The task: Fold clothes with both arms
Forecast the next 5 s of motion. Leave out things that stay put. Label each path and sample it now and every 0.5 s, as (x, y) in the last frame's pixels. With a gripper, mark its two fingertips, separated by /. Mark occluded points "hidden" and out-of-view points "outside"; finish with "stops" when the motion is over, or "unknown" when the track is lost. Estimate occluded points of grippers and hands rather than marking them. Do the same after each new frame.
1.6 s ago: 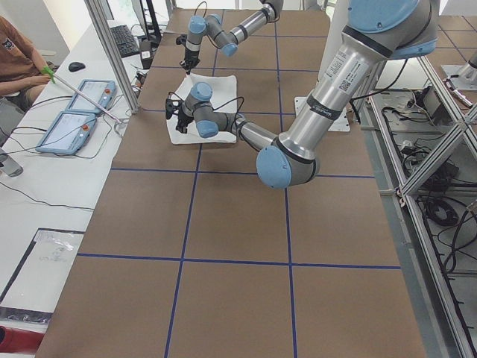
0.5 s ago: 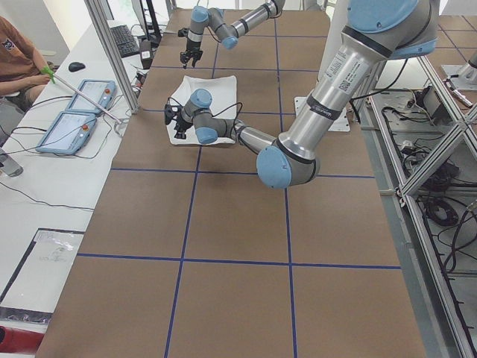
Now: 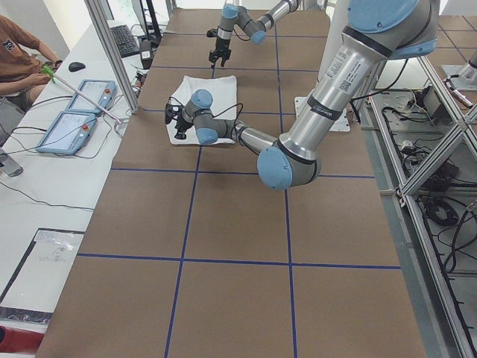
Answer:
white shirt: (204, 110) (204, 110) (204, 110) (204, 110) (210, 107) (222, 101) (249, 97) (257, 96) stops
robot's left gripper: (176, 137)/(176, 129) (176, 138)/(177, 128) (176, 138)/(177, 129) (176, 139)/(177, 129) (177, 141)/(178, 131) (185, 132)/(186, 121) (210, 119)/(209, 109) (232, 120)/(229, 109) (239, 129)/(235, 116) (245, 130)/(241, 119) (244, 132)/(240, 122)
robot's right gripper: (214, 69)/(222, 67) (226, 71)/(236, 70) (229, 77)/(239, 75) (230, 79)/(238, 78) (234, 78)/(234, 78) (252, 68)/(253, 68) (296, 73)/(296, 73) (291, 74)/(296, 70) (257, 62)/(269, 58) (250, 63)/(262, 59) (250, 63)/(262, 60)

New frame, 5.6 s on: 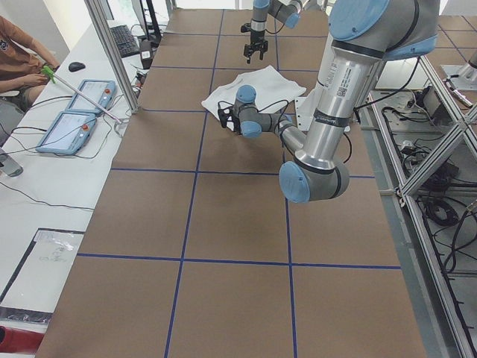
white shirt: (254, 98) (235, 107) (220, 114) (214, 117) stops
robot's left gripper: (235, 131)/(235, 131) (206, 132)/(206, 132) (162, 124)/(162, 124) (165, 126)/(165, 116) (180, 128)/(180, 117) (181, 129)/(181, 118) (183, 130)/(182, 119) (183, 131)/(183, 119) stops
robot's right gripper: (249, 64)/(261, 60) (248, 64)/(260, 61) (245, 65)/(257, 61) (243, 71)/(255, 68) (253, 87)/(263, 84) (253, 96)/(264, 93) (253, 98)/(263, 95) (252, 100)/(262, 97) (252, 101)/(261, 99) (254, 102)/(258, 100) (257, 99)/(257, 99)

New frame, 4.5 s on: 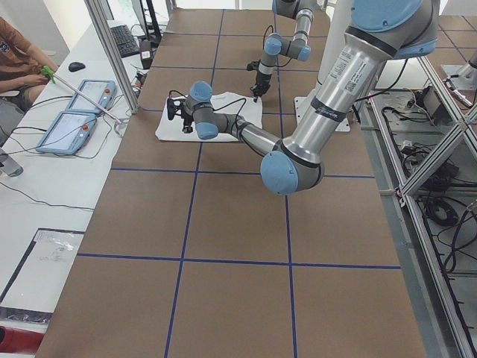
white shirt: (212, 118) (212, 117) (213, 116) (213, 116) (213, 116) (214, 116) (221, 116) (228, 115) (230, 116) stops
robot's left gripper: (184, 131)/(183, 119) (187, 129)/(185, 117) (225, 126)/(222, 115) (251, 137)/(247, 126) (260, 139)/(256, 129) (262, 140)/(258, 131) (261, 133)/(261, 133) (279, 115)/(279, 114) (288, 92)/(287, 92) (264, 99)/(264, 98) (242, 108)/(242, 108)
robot's right gripper: (254, 102)/(258, 100) (257, 99)/(257, 99) (258, 96)/(258, 96) (258, 96)/(259, 96) (258, 96)/(259, 96) (258, 96)/(259, 95) (259, 95)/(259, 95) (273, 90)/(274, 90) (276, 76)/(276, 76) (252, 74)/(253, 74) (235, 82)/(236, 82)

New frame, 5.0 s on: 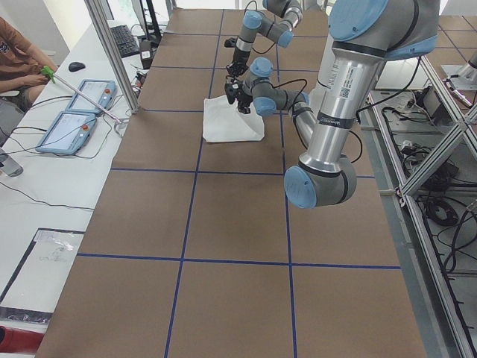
robot's left gripper: (239, 110)/(239, 110) (201, 133)/(200, 128) (189, 140)/(187, 124) (193, 145)/(198, 128) (192, 168)/(204, 152) (188, 194)/(199, 175) (187, 212)/(200, 191) (187, 229)/(201, 207) stops
robot's right gripper: (233, 83)/(234, 83) (206, 94)/(213, 92) (192, 81)/(203, 77) (198, 57)/(206, 52) (208, 31)/(211, 24) (215, 14)/(217, 7) (218, 8)/(218, 1) (218, 7)/(218, 0) (219, 10)/(219, 3) stops

